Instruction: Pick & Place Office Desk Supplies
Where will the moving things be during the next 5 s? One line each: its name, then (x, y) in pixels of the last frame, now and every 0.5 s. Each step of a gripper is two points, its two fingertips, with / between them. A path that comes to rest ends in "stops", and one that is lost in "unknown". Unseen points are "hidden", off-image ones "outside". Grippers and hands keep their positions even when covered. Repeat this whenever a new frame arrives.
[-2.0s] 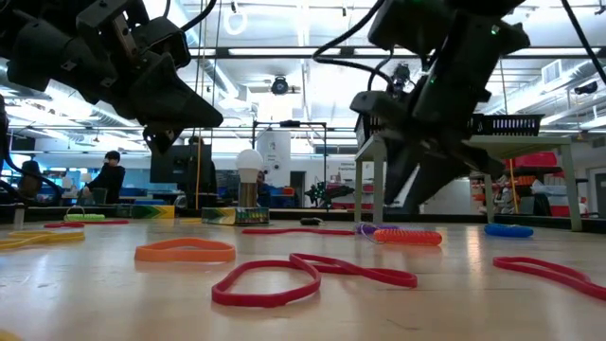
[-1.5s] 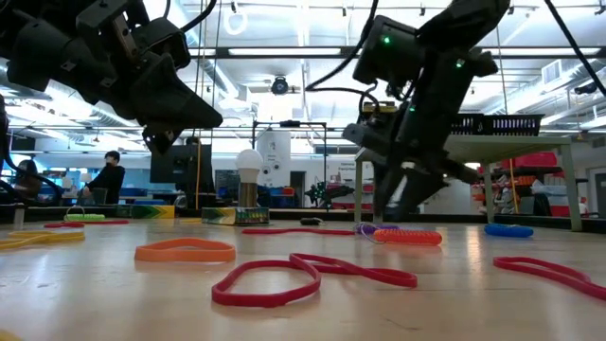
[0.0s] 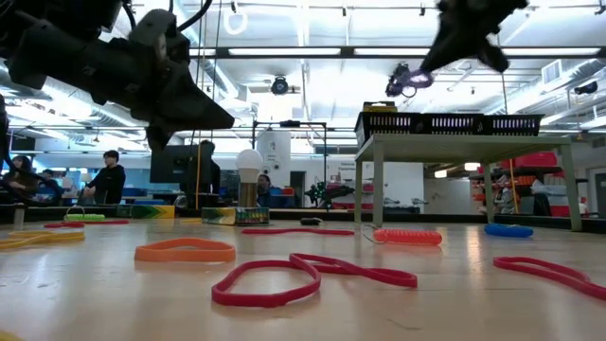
purple coil keychain: (415, 80) (469, 99) hidden hidden hidden hidden hidden hidden hidden hidden hidden
robot's left gripper: (233, 124)/(233, 123) (246, 126)/(246, 125) (257, 118)/(258, 117) (259, 116)/(259, 115) (260, 111)/(261, 110) (259, 119)/(259, 119) stops
robot's right gripper: (423, 70)/(423, 71) (490, 79)/(490, 79) (506, 117)/(508, 117) (494, 110)/(508, 110) (455, 73)/(456, 73) (445, 78)/(447, 80) (430, 114)/(430, 115) (507, 160)/(502, 169) (370, 216)/(367, 222) (341, 262)/(347, 259) (359, 269)/(359, 268)

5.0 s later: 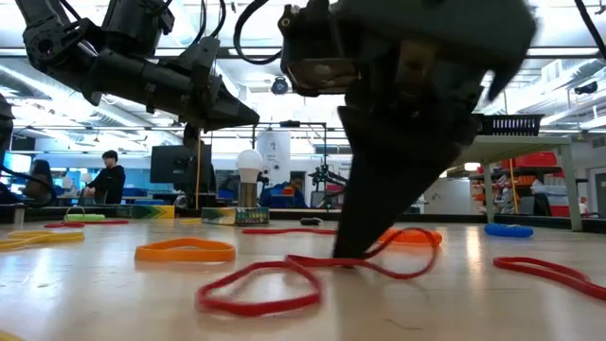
red rubber band: (312, 274) (342, 189) (372, 103) (410, 61) (445, 63) (444, 99) hidden hidden hidden hidden hidden
robot's left gripper: (259, 120)/(259, 119) (262, 107)/(262, 106) (265, 98)/(265, 98) (267, 79)/(267, 78) (267, 69)/(267, 68) (267, 67)/(267, 66) (275, 46)/(275, 45) (269, 41)/(269, 41) (205, 45)/(205, 44) (101, 121)/(85, 111) (88, 205)/(59, 204)
robot's right gripper: (359, 269)/(359, 268) (408, 200)/(408, 200) (398, 72)/(398, 72) (396, 3)/(396, 3) (434, 36)/(434, 36) (439, 96)/(439, 96) (431, 100)/(442, 100) (424, 47)/(425, 47) (415, 27)/(415, 28) stops

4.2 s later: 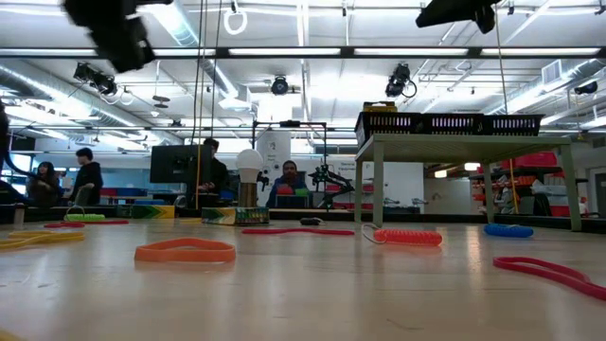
yellow rubber band: (36, 239) (36, 239) (36, 239) (36, 239) (77, 196) (187, 112) (282, 76) (296, 71) (310, 65) (316, 57) (313, 129)
robot's left gripper: (141, 71)/(138, 66) (103, 153)/(79, 146) (93, 207)/(62, 204) (89, 235)/(69, 236) (92, 195)/(91, 195) (223, 86)/(223, 86) (288, 54)/(288, 54) (307, 43)/(307, 42) (312, 27)/(312, 27) (314, 14)/(315, 13) (313, 17)/(315, 12)
robot's right gripper: (417, 23)/(417, 24) (417, 23)/(418, 24) (417, 23)/(418, 23) (417, 22)/(417, 23) (417, 22)/(417, 23) (405, 20)/(406, 21) (357, 31)/(361, 44) (315, 23)/(321, 48) (301, 38)/(308, 59) (300, 36)/(303, 44) (301, 39)/(302, 41)

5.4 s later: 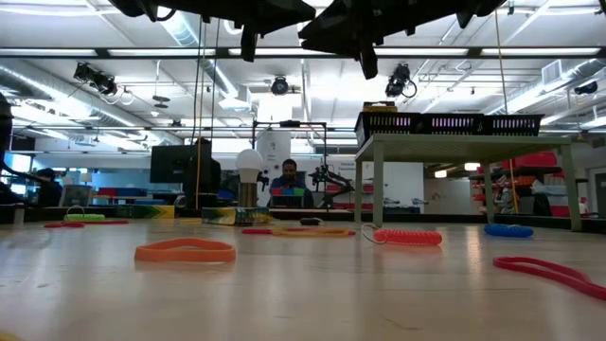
yellow rubber band: (310, 232) (310, 232) (310, 232) (312, 232) (296, 230) (279, 188) (338, 57) (413, 56) (435, 114) hidden hidden
robot's left gripper: (314, 14)/(315, 13) (270, 56)/(270, 55) (255, 91)/(256, 91) (255, 93)/(255, 92) (254, 95)/(254, 94) (252, 98)/(252, 97) (250, 101)/(250, 100) (249, 104)/(249, 103) stops
robot's right gripper: (300, 36)/(303, 45) (322, 149)/(324, 152) (285, 203)/(291, 207) (277, 232)/(287, 231) (280, 224)/(280, 224) (287, 126)/(287, 127) (343, 18)/(343, 19) (412, 16)/(412, 16) (438, 90)/(438, 90) (432, 99)/(444, 100) (401, 63)/(410, 68)

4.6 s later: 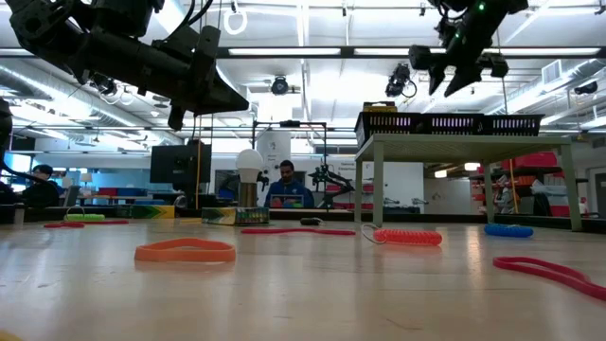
green coil keychain: (84, 217) (84, 217) (84, 217) (84, 217) (84, 217) (84, 217) (84, 217) (88, 217) (161, 196) (250, 170) (319, 200)
robot's left gripper: (248, 106)/(248, 105) (248, 106)/(248, 105) (248, 106)/(248, 105) (252, 101)/(252, 100) (246, 108)/(247, 108) (156, 165)/(156, 165) (98, 206)/(109, 207) (95, 222)/(105, 223) (196, 171)/(197, 171) (250, 160)/(250, 160) (313, 191)/(312, 192)
robot's right gripper: (429, 93)/(444, 94) (403, 61)/(408, 64) (400, 49)/(402, 52) (365, 80)/(367, 81) (355, 54)/(356, 54) (365, 42)/(365, 42) (365, 43)/(365, 43) (365, 43)/(365, 44) (365, 41)/(366, 42) (364, 39)/(364, 40) (365, 30)/(365, 31)

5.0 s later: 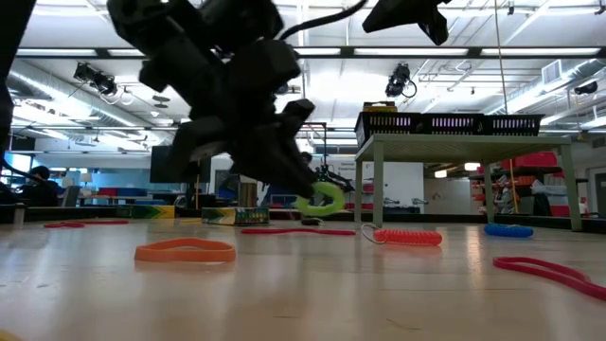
green coil keychain: (319, 200) (329, 234) (329, 234) (329, 234) (329, 231) (329, 225) (384, 68) (470, 84) (495, 108) hidden hidden
robot's left gripper: (313, 191)/(312, 192) (305, 193)/(292, 199) (257, 132)/(257, 132) (236, 127)/(237, 127) (239, 136)/(240, 135) (237, 143)/(238, 142) stops
robot's right gripper: (365, 30)/(365, 31) (364, 28)/(365, 29) (363, 63)/(363, 64) (355, 169)/(358, 172) (336, 231)/(341, 233) (325, 226)/(326, 227) (389, 74)/(390, 76) (478, 83)/(480, 83) (506, 113)/(507, 113) (506, 117)/(520, 113) (472, 72)/(475, 72)

